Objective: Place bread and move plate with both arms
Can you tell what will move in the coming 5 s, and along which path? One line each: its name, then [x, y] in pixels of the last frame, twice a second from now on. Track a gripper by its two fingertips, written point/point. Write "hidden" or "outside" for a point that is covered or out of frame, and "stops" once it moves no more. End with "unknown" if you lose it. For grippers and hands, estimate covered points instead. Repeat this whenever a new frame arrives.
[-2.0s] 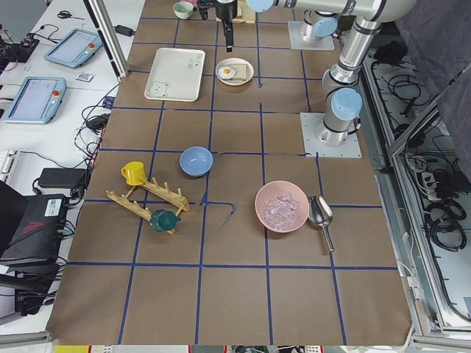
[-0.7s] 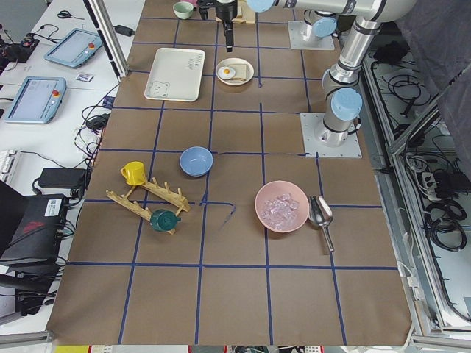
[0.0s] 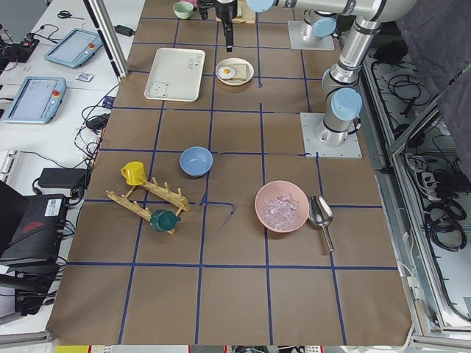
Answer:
robot's right gripper: outside outside outside outside outside outside outside [227, 11]/outside [229, 16]/[229, 4] stops

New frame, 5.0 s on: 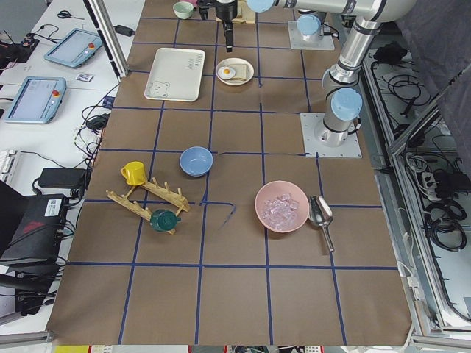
loose bread slice: [235, 10] [235, 9] [235, 7] [235, 5] hidden hidden [229, 41] [232, 47] [235, 53] [236, 56] [236, 57]
robot's right gripper: [230, 17]/[231, 6] [231, 16]/[231, 7] [232, 14]/[232, 8] [233, 6]/[233, 5] outside [225, 14]/[225, 12] [233, 43]/[233, 41] [237, 51]/[238, 49] [238, 52]/[238, 51] stops

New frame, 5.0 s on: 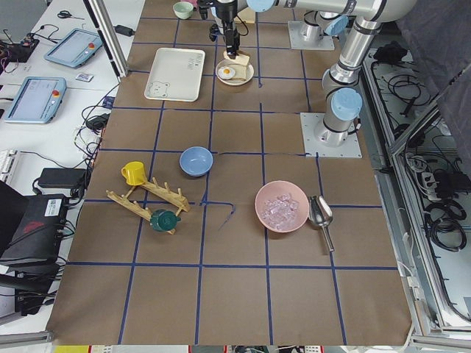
loose bread slice: [236, 57] [235, 59] [233, 60] [233, 64] stops
robot's left gripper: [229, 52]/[226, 37] [229, 52]/[226, 37] [229, 52]/[226, 37] [229, 52]/[226, 37] [229, 52]/[226, 37] [229, 52]/[226, 37] [229, 52]/[226, 37] [229, 53]/[226, 38] [225, 61]/[223, 46] [232, 74]/[230, 60] [238, 87]/[236, 74]
robot's right gripper: [238, 55]/[238, 54] [235, 59]/[237, 54] [234, 58]/[237, 52] [232, 53]/[235, 46] [218, 34]/[221, 25] [209, 2]/outside outside outside outside stops

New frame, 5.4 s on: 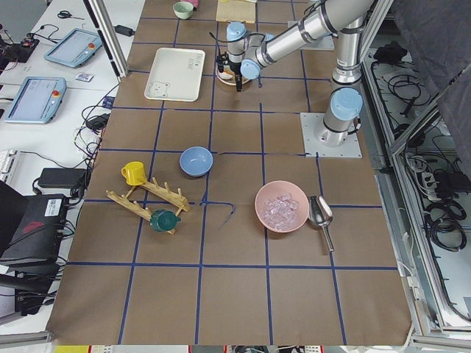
loose bread slice: [233, 68] [232, 68] [231, 68] [218, 65] [201, 61] [183, 57] [179, 60] [177, 65] stops
round cream plate with bread and fried egg: [235, 71] [234, 71] [233, 71] [221, 68] [203, 64] [186, 60] [182, 64] [181, 69] stops
robot's left gripper: [239, 91]/[237, 78] [238, 90]/[238, 83] [236, 86]/[236, 85] [228, 78]/[228, 78] [210, 74]/[209, 73] [190, 73]/[190, 72] [183, 77]/[183, 77] [184, 80]/[184, 79] [185, 79]/[183, 67] [206, 64]/[203, 49] [229, 54]/[226, 40]

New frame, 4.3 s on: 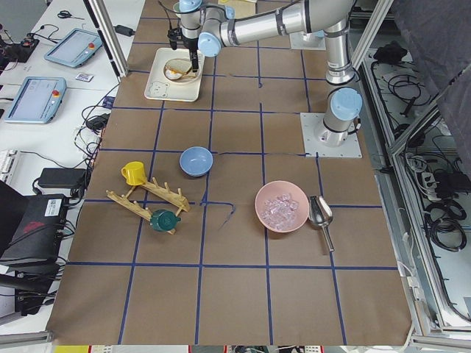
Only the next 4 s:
robot's left gripper: [195, 71]/[192, 56] [221, 56]/[218, 42] [230, 54]/[227, 39] stops

